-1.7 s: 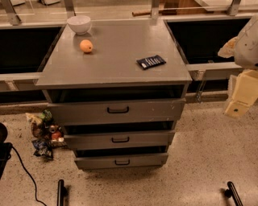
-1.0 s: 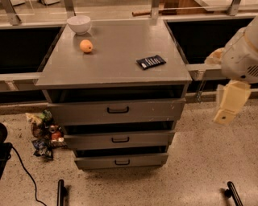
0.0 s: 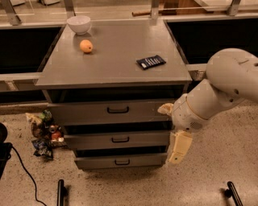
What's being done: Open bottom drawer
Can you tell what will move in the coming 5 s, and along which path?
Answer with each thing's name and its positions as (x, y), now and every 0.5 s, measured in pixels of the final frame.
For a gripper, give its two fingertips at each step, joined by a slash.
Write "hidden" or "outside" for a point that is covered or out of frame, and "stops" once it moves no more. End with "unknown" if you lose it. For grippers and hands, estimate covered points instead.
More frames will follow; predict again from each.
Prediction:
robot gripper: (158, 110)/(173, 162) (156, 115)/(170, 166) (153, 125)/(165, 173) (149, 136)/(160, 181) (148, 140)/(159, 183) (147, 145)/(159, 186) (146, 151)/(157, 189) (146, 154)/(156, 190) (144, 155)/(154, 189) (141, 155)/(151, 188) (139, 156)/(148, 187)

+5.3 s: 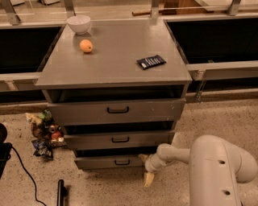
grey drawer with black handle: (121, 159) (121, 159) (121, 159) (121, 159) (121, 159) (121, 159) (121, 159) (121, 161) (122, 166) stops
robot gripper: (139, 155)/(146, 187) (140, 153)/(146, 184) (142, 151)/(146, 182) (143, 150)/(145, 180) (141, 148)/(143, 179) (139, 149)/(141, 177) (137, 152)/(139, 176) (134, 157)/(135, 174) (132, 168)/(132, 176) (131, 175)/(131, 178) (130, 175)/(131, 177)

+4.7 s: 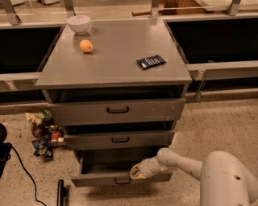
grey drawer with black handle: (122, 168) (122, 167) (122, 167) (122, 167) (122, 167) (122, 167) (122, 169) (122, 171) (122, 173) stops
robot gripper: (130, 174)/(131, 177) (131, 175)/(131, 178) (130, 170)/(133, 183) (130, 161)/(136, 190) (132, 161)/(137, 194) (131, 167)/(135, 196) (130, 172)/(132, 192) (130, 177)/(131, 188) (128, 181)/(129, 189) (126, 185)/(127, 191) (124, 190)/(125, 194)

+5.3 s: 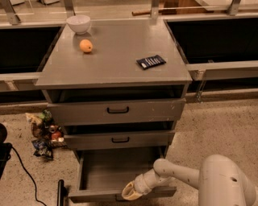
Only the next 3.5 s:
robot gripper: (122, 195)/(123, 197) (122, 194)/(123, 197) (125, 191)/(125, 194) (127, 177)/(135, 199) (130, 166)/(144, 204) (130, 162)/(146, 202) (131, 157)/(148, 200) (134, 150)/(152, 196)

